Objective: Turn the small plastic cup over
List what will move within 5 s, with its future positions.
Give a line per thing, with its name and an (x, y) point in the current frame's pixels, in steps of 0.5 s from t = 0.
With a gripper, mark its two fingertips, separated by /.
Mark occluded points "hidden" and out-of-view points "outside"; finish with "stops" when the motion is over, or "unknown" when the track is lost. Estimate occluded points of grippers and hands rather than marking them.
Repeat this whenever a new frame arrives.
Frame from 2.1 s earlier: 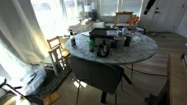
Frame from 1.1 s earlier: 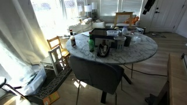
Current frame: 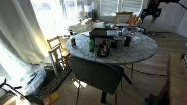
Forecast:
small translucent plastic cup: (138, 40) (138, 40) (138, 40) (138, 40) (138, 40) (138, 40) (138, 40) (138, 40) (137, 40) (140, 39) (146, 38)
gripper: (151, 23)/(142, 24) (152, 31)/(141, 30) (149, 35)/(139, 34) (148, 36)/(138, 34) (145, 38)/(135, 37) (143, 41)/(134, 40) (140, 43)/(135, 42) (138, 43)/(136, 43) (137, 42)/(135, 42) (140, 41)/(138, 41) (149, 40)/(146, 40)

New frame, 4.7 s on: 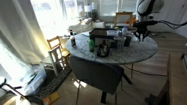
small translucent plastic cup: (141, 39) (149, 37) (155, 36) (155, 36) (153, 36) (152, 35) hidden hidden hidden hidden hidden
gripper: (143, 41)/(140, 41) (153, 39)/(150, 40) (158, 37)/(155, 39) (157, 37)/(155, 38) (156, 37)/(154, 39) (153, 34)/(151, 36) (152, 33)/(150, 35) (149, 32)/(147, 34) (147, 36)/(146, 38) (146, 37)/(144, 41) (146, 34)/(141, 42)

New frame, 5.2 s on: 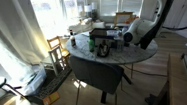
gripper: (145, 34)/(140, 42) (146, 33)/(139, 41) (157, 34)/(148, 41) (160, 34)/(150, 39) (159, 34)/(149, 37) (153, 37)/(143, 39) (149, 41)/(139, 43) (142, 44)/(138, 44) (140, 44)/(139, 44) (145, 40)/(144, 41) (146, 38)/(145, 39)

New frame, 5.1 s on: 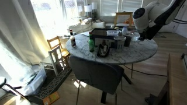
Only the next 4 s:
clear plastic container: (135, 36) (134, 37) hidden hidden hidden hidden (124, 35) stops
dark gray cup: (127, 41) (127, 41) (126, 41) (122, 40) stops
gripper: (146, 38)/(145, 39) (146, 37)/(146, 38) (143, 38)/(143, 39) (140, 38)/(140, 41) (140, 35)/(138, 42) (140, 36)/(137, 44) (147, 32)/(142, 40) (157, 25)/(149, 31) (156, 18)/(149, 22)

